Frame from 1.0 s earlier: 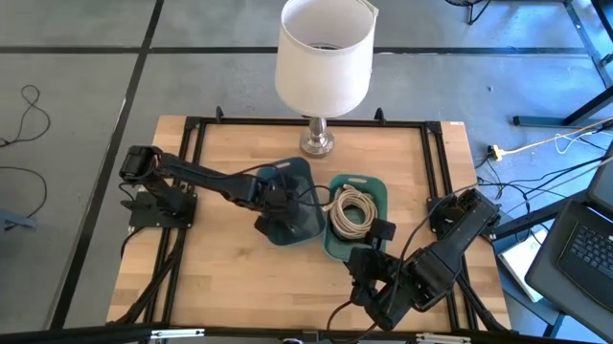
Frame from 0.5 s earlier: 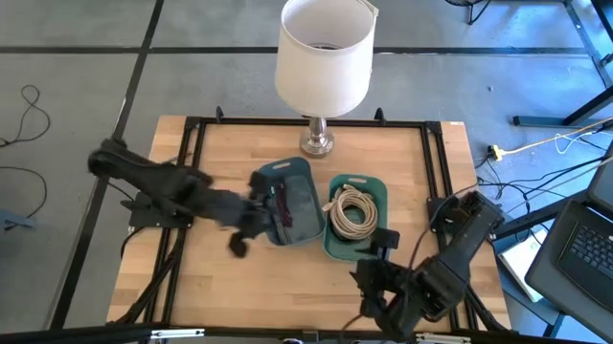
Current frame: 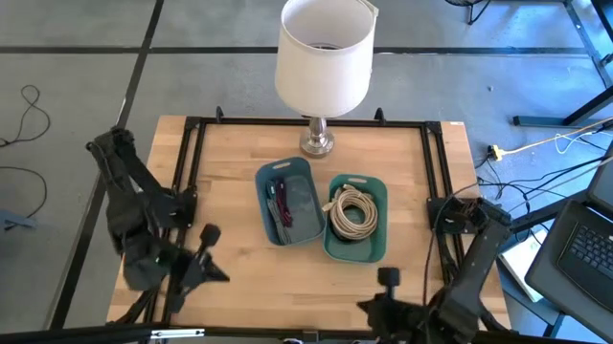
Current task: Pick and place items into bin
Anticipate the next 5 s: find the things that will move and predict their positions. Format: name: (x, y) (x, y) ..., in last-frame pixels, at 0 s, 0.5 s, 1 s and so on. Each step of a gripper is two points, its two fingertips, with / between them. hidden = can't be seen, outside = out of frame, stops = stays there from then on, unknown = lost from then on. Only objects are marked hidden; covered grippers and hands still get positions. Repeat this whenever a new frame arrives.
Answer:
robot's left gripper: (231, 276)/(231, 276) (239, 251)/(239, 251) (214, 203)/(214, 203) (225, 203)/(225, 203) (233, 187)/(233, 187) (242, 188)/(242, 188) (244, 186)/(244, 186) (244, 186)/(244, 186) (242, 205)/(242, 206) stops
robot's right gripper: (358, 301)/(358, 300) (318, 258)/(318, 258) (374, 223)/(374, 223) (382, 224)/(382, 224) (380, 196)/(380, 196) (375, 208)/(375, 208) (374, 201)/(374, 201) (373, 202)/(373, 202) (373, 201)/(373, 200) (373, 201)/(373, 200) (380, 194)/(380, 193)

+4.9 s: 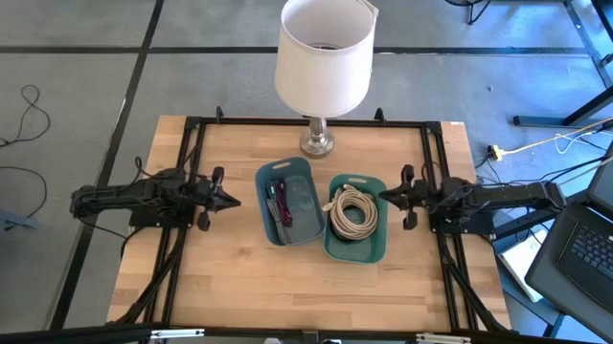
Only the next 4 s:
robot's right gripper: (378, 196)/(378, 194) (390, 188)/(390, 186) (389, 191)/(389, 189) (385, 201)/(385, 200) (385, 193)/(385, 191) (385, 188)/(385, 186) stops

